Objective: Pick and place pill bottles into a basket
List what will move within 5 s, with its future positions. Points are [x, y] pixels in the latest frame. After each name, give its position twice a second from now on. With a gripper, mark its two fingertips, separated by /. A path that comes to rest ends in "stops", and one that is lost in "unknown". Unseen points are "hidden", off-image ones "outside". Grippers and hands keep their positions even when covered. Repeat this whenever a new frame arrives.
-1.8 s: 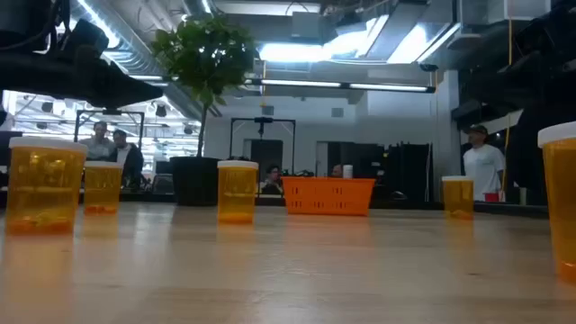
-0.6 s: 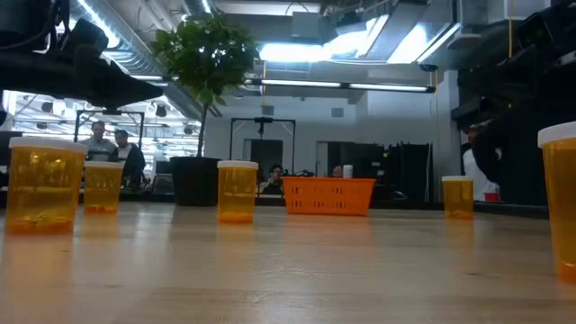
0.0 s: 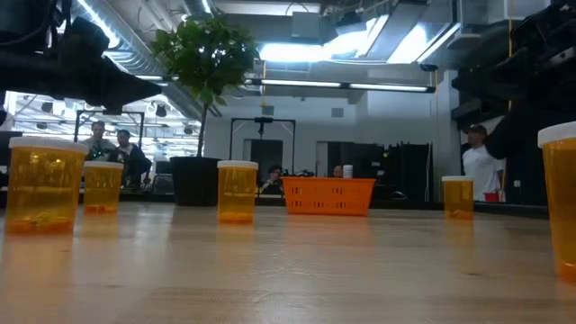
robot's left gripper: [160, 90]/[160, 90] [158, 87]/[158, 87] [161, 87]/[161, 87] [174, 97]/[174, 97] [176, 104]/[176, 104] stops
robot's right gripper: [458, 84]/[458, 84] [449, 96]/[448, 96] [448, 102]/[447, 103] [437, 88]/[437, 88] [439, 87]/[439, 88] [444, 117]/[444, 117] [460, 118]/[460, 118] [469, 121]/[466, 125] [471, 119]/[465, 128] [492, 139]/[493, 147] [490, 159]/[501, 166]

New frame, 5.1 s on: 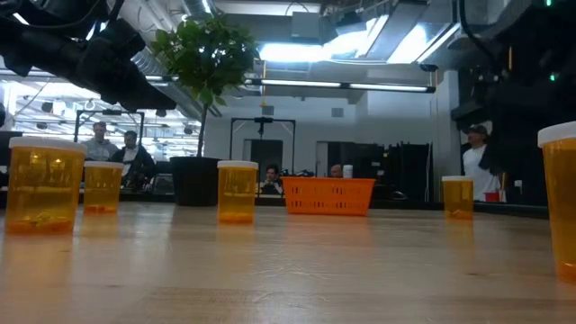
amber pill bottle with white cap: [458, 197] [458, 197] [453, 197] [453, 197] [452, 197] [451, 196] [447, 188] [432, 152] [417, 115] [397, 102] [371, 114]
robot's right gripper: [488, 173]/[499, 178] [473, 188]/[487, 189] [461, 193]/[473, 191] [451, 195]/[464, 192] [450, 196]/[462, 192] [451, 195]/[461, 193] [436, 183]/[446, 182] [421, 137]/[425, 143] [420, 97]/[419, 108] [397, 91]/[400, 101] [365, 104]/[371, 111]

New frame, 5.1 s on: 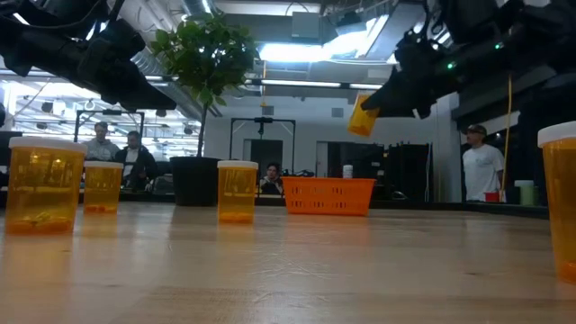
amber pill bottle with white cap: [365, 113] [348, 128] [347, 148] [347, 171] [347, 176] [347, 180] [347, 180] [343, 191] stops
robot's right gripper: [363, 109]/[369, 116] [346, 123]/[352, 127] [344, 146]/[350, 148] [344, 168]/[350, 168] [345, 177]/[351, 176] [344, 177]/[351, 176] [344, 177]/[351, 176] [345, 178]/[352, 177] [346, 175]/[353, 173] [348, 146]/[353, 147] [362, 106]/[363, 108]

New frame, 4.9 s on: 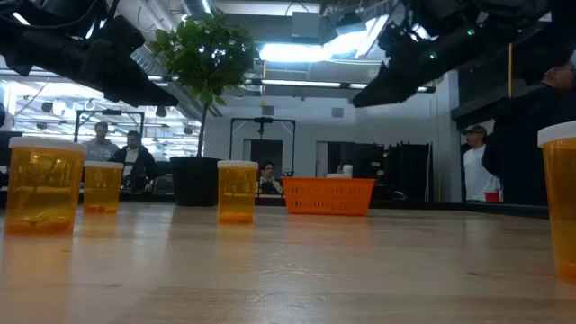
robot's left gripper: [177, 104]/[177, 104] [177, 104]/[177, 104] [179, 106]/[175, 102] [180, 108]/[177, 98] [178, 102]/[177, 92] [158, 92]/[155, 81] [122, 112]/[117, 101] [98, 126]/[91, 117] [87, 152]/[82, 154] [80, 166]/[89, 170] [88, 174]/[107, 178]
robot's right gripper: [357, 103]/[358, 105] [382, 104]/[382, 104] [383, 105]/[383, 105] [383, 106]/[383, 106] [383, 106]/[383, 106] [384, 113]/[384, 113] [386, 118]/[386, 118] [388, 121]/[388, 122] stops

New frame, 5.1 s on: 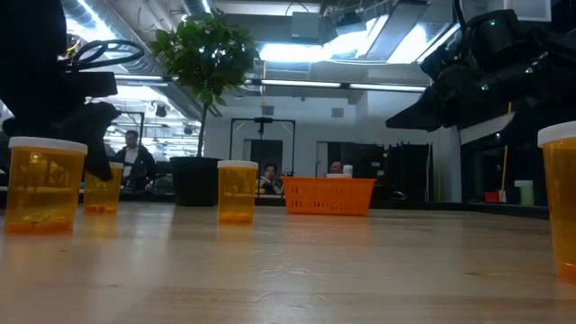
amber pill bottle with white cap: [103, 187] [104, 187] [104, 187] [105, 186] [130, 155] [160, 117] [209, 102] [261, 93] [293, 113] [308, 142] [311, 164]
robot's left gripper: [91, 174]/[110, 179] [98, 177]/[118, 181] [102, 176]/[118, 180] [103, 176]/[119, 180] [131, 150]/[140, 155] [159, 113]/[164, 115] [231, 76]/[232, 72] [271, 80]/[272, 74] [293, 121]/[294, 119] [310, 141]/[313, 139] [312, 163]/[317, 164]

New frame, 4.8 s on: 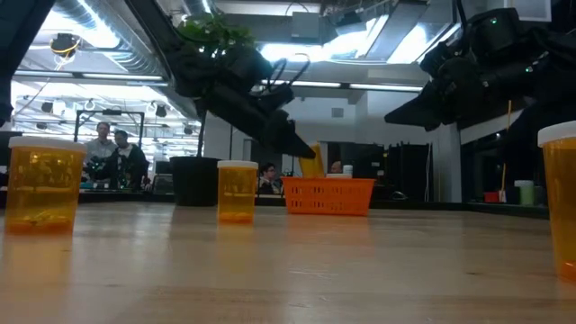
amber pill bottle with white cap: [311, 162] [311, 167] [312, 171] [313, 176] [313, 181] [313, 185] [312, 186] [312, 186] [312, 189] stops
robot's left gripper: [312, 157]/[316, 157] [309, 168]/[314, 169] [312, 166]/[318, 167] [313, 166]/[319, 166] [316, 164]/[322, 166] [317, 177]/[323, 180] [314, 180]/[320, 182] [314, 179]/[320, 182] [315, 178]/[322, 180] [322, 168]/[329, 171] [312, 141]/[316, 143]

